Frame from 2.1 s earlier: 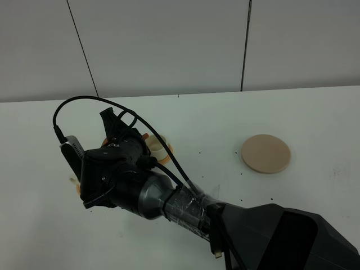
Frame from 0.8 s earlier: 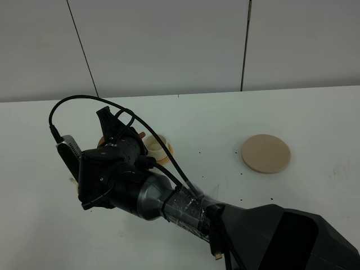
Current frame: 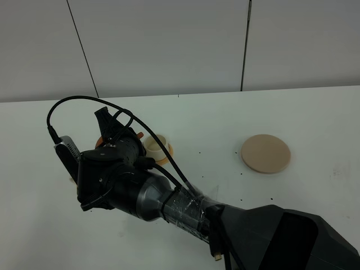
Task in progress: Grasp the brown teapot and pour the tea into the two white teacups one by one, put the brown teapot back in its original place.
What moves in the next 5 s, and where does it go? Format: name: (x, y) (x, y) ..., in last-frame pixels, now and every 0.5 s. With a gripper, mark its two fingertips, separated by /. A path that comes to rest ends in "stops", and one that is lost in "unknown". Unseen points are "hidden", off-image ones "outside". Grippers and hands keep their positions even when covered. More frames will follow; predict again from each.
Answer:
brown teapot: (115, 152) (115, 152) (115, 152) (112, 149) (109, 148) (106, 143) (95, 159) (101, 171) (106, 175) (112, 174) (128, 172)
black robot gripper: (132, 143)/(133, 137) (132, 143)/(133, 137) (132, 143)/(133, 137) (131, 141)/(132, 135) (129, 145)/(130, 138) (128, 144)/(130, 137) (118, 166)/(121, 159) (124, 180)/(127, 173) (128, 185)/(132, 178) (133, 184)/(137, 178) (147, 182)/(152, 176)

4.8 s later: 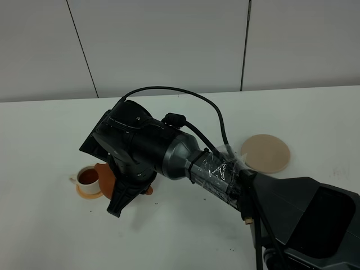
brown teapot: (120, 181) (139, 160) (157, 139) (174, 134) (184, 136) (184, 134) (182, 132) (181, 132) stops
black robot gripper: (140, 191)/(145, 184) (158, 170)/(163, 164) (176, 148)/(181, 143) (193, 142)/(197, 137) (203, 142)/(207, 137) (203, 137)/(207, 131) (202, 132)/(204, 126) (200, 131)/(202, 125) (199, 130)/(201, 124) (198, 129)/(199, 123) (197, 128)/(198, 122)

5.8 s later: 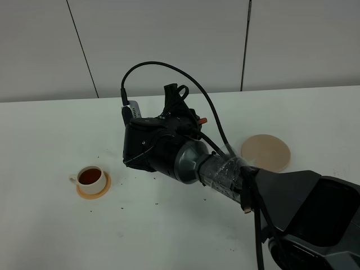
brown teapot: (178, 130) (177, 128) (177, 128) (178, 126) (180, 124) stops
black robot gripper: (195, 127)/(196, 120) (194, 123)/(195, 117) (193, 122)/(194, 116) (193, 119)/(194, 113) (195, 117)/(196, 110) (197, 117)/(198, 110) (196, 120)/(197, 114) (195, 119)/(196, 113) (195, 118)/(196, 112) stops

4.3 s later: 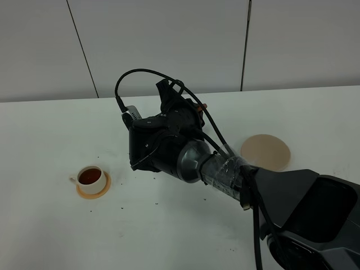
brown teapot: (182, 125) (181, 125) (181, 125) (181, 124) (181, 124) (181, 124) (181, 125) (181, 127) (179, 127) (172, 138) (161, 136)
black robot gripper: (195, 116)/(196, 110) (194, 116)/(195, 110) (194, 116)/(195, 110) (194, 115)/(195, 109) (194, 114)/(195, 108) (194, 114)/(195, 108) (195, 117)/(196, 110) (196, 121)/(197, 114) (198, 127)/(200, 120) (192, 144)/(195, 138) (178, 150)/(183, 144)

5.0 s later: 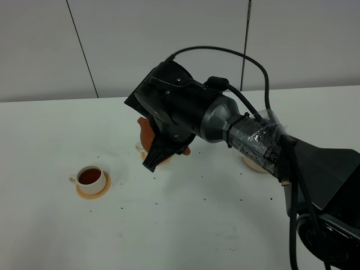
brown teapot: (161, 136) (173, 152) (188, 137) (202, 123) (234, 117) (273, 134) (270, 144) (267, 146) (264, 147) stops
black robot gripper: (178, 150)/(183, 144) (185, 167)/(191, 161) (199, 153)/(206, 149) (214, 140)/(221, 136) (244, 135)/(253, 132) (282, 152)/(291, 149) (277, 162)/(286, 160) (274, 164)/(283, 162) (271, 165)/(280, 163) (265, 166)/(285, 164) (282, 165)/(311, 162)

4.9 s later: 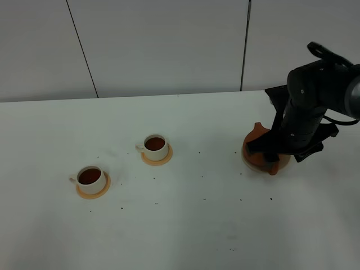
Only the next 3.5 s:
black robot gripper: (270, 164)/(299, 161) (310, 168)/(340, 164) outside outside outside outside outside outside

